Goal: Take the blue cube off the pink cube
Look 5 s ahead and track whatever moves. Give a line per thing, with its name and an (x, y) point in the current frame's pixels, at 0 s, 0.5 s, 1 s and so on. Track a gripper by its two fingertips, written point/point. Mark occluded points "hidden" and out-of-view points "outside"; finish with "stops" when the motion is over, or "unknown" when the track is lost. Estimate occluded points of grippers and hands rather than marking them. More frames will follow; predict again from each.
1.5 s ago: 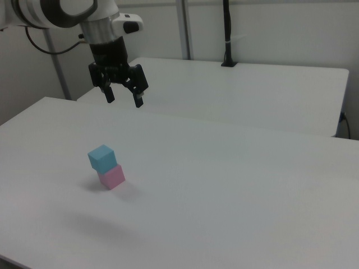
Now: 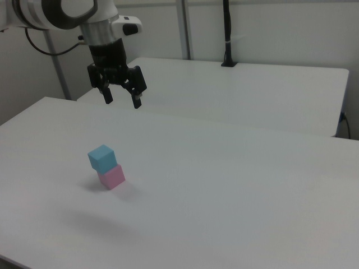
blue cube: (103, 159) (103, 159) (103, 159) (103, 159) (103, 159) (103, 159) (103, 159) (101, 159) (101, 157) (112, 148) (146, 160)
gripper: (137, 107)/(111, 103) (137, 108)/(111, 104) (138, 108)/(112, 104) (135, 115)/(108, 111) (115, 124)/(94, 117) (105, 145)/(87, 136) (104, 153)/(87, 144) (105, 155)/(88, 146) (103, 159)/(92, 154) (113, 148)/(102, 144) (152, 161)/(139, 158)

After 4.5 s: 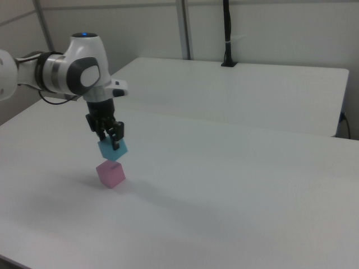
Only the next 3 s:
blue cube: (113, 147) (149, 161) (162, 166) (168, 168) stops
gripper: (115, 148)/(104, 144) (154, 162)/(141, 159) (171, 168)/(157, 165) (180, 162)/(158, 157) (161, 138)/(138, 132) (129, 116)/(108, 109) (124, 110)/(100, 103)

